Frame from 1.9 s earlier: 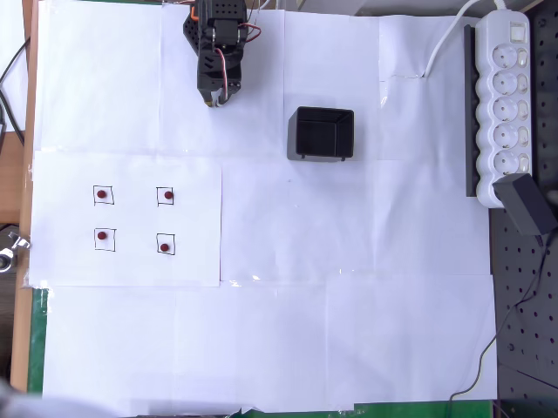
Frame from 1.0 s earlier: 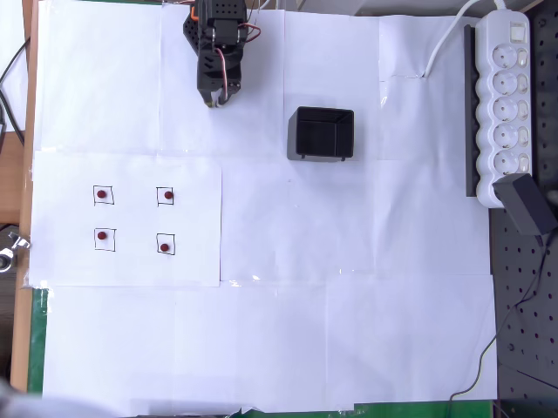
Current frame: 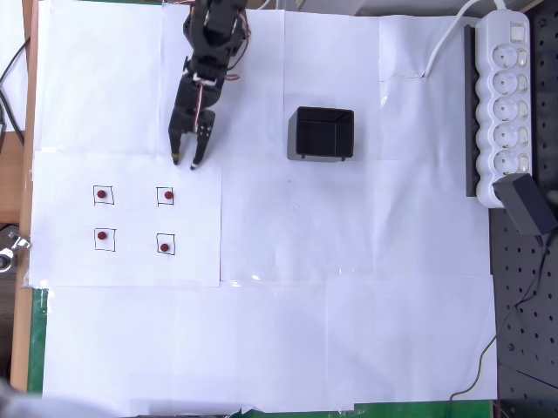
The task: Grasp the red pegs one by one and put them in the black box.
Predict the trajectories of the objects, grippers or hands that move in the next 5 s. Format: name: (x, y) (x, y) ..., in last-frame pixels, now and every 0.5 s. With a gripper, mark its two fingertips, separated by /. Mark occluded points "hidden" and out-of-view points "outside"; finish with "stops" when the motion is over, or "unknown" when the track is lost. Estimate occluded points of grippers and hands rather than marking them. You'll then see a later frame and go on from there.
red peg: (168, 195) (167, 196) (167, 198) hidden hidden hidden hidden (299, 126) stops
black robot gripper: (176, 164)/(192, 169) (168, 181)/(184, 187) (160, 198)/(176, 205) (203, 167)/(216, 170) (247, 136)/(256, 135) (287, 134)/(297, 129) (270, 145)/(290, 139) (180, 180)/(209, 183) (165, 214)/(190, 219) (156, 235)/(182, 241) (153, 246)/(177, 252)

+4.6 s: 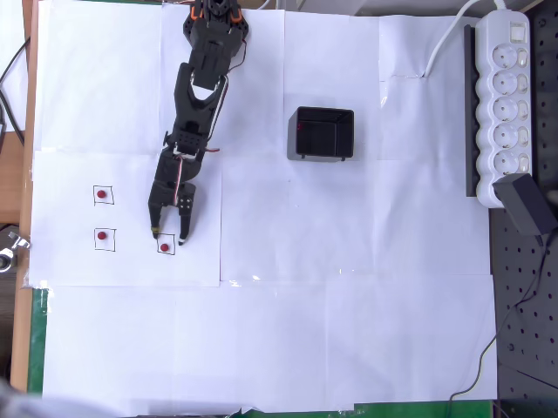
red peg: (164, 247) (164, 247) (160, 247) (222, 215) (294, 142) hidden hidden (306, 130) stops
black robot gripper: (155, 239)/(180, 245) (153, 247)/(176, 253) (153, 248)/(167, 250) (216, 215)/(228, 216) (291, 144)/(300, 140) (305, 135)/(315, 129) (234, 150)/(253, 150) (146, 167)/(175, 176) (107, 173)/(134, 189) (95, 176)/(119, 194) (92, 185)/(114, 204)

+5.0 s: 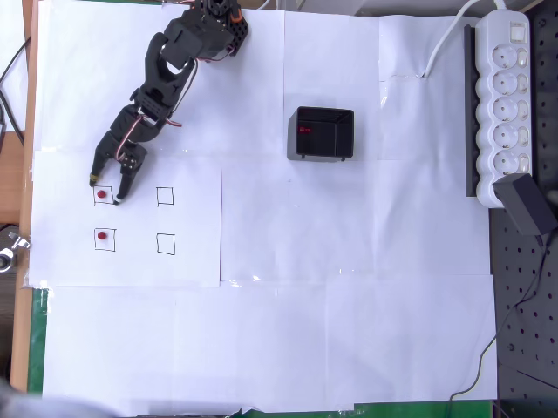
red peg: (101, 194) (101, 194) (101, 194) (101, 194) hidden hidden (303, 135) stops
black robot gripper: (92, 185)/(114, 204) (96, 192)/(119, 209) (97, 192)/(106, 198) (112, 188)/(122, 193) (202, 164)/(213, 165) (313, 131)/(323, 123) (319, 140)/(340, 126) (220, 167)/(244, 166) (116, 196)/(142, 209) (102, 215)/(126, 229) (96, 224)/(119, 238)

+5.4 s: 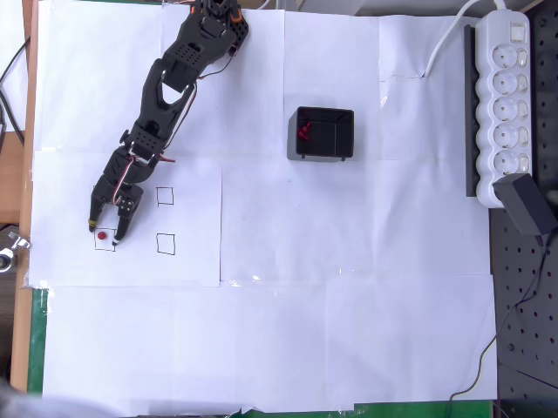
red peg: (101, 235) (101, 235) (105, 238) (197, 187) (284, 148) (327, 134) (315, 133) stops
black robot gripper: (92, 231)/(113, 245) (93, 234)/(113, 246) (99, 237)/(110, 241) (191, 187)/(202, 187) (279, 148)/(289, 144) (318, 140)/(332, 133) (295, 150)/(323, 142) (208, 124)/(215, 123) (208, 114)/(216, 113) (209, 110)/(216, 109) (209, 106)/(216, 105)

